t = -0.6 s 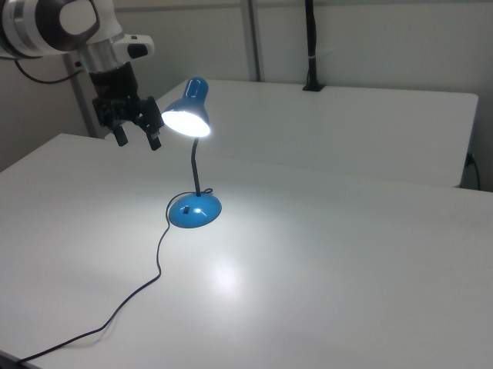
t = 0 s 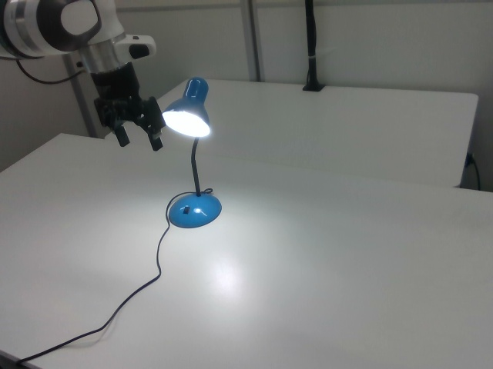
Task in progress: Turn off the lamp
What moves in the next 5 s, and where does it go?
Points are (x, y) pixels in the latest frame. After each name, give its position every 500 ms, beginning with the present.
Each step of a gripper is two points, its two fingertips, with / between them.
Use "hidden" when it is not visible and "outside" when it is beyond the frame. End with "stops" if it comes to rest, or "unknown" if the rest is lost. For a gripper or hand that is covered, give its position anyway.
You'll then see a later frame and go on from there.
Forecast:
gripper: (158, 148)/(128, 145) (153, 153)/(137, 151) (145, 155)/(145, 155) (162, 172)/(161, 172) (182, 193)/(181, 193) (187, 201)/(187, 200) (187, 210)/(187, 210) (184, 208)/(184, 208) (185, 212)/(185, 212) (185, 213)/(185, 213) (183, 221)/(182, 220)

